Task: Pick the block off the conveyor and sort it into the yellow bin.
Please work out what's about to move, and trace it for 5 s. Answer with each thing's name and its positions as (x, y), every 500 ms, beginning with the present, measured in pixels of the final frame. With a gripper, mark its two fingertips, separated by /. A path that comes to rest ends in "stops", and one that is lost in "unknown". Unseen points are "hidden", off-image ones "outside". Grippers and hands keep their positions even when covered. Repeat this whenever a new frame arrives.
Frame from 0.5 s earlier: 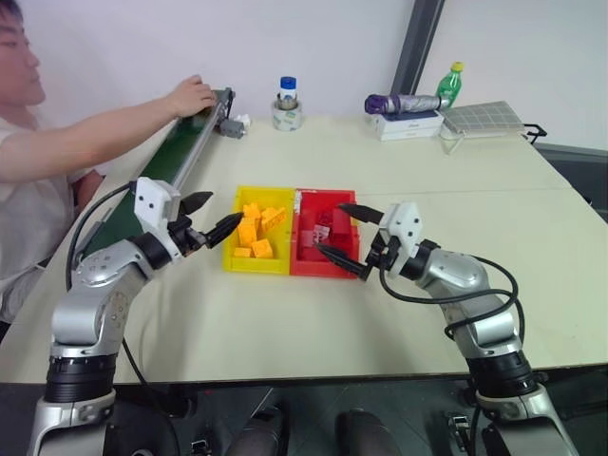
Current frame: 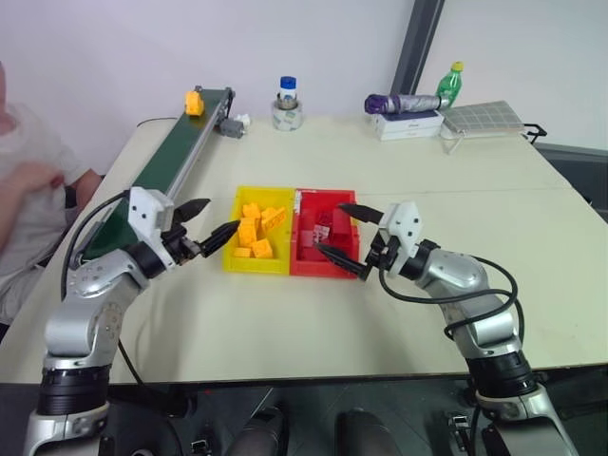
yellow toy block: (194, 104) (187, 114) (181, 124) (174, 134) (163, 148) (152, 162) (142, 177) (141, 181) (171, 182) (227, 208) (271, 236)
left gripper: (211, 199)/(240, 221) (172, 208)/(209, 225) (133, 216)/(178, 228) (104, 222)/(155, 229) (107, 202)/(152, 205) (110, 181)/(149, 181) (114, 187)/(151, 187) (124, 185)/(155, 183) (147, 176)/(176, 176) (185, 183)/(216, 190) (202, 188)/(237, 201)

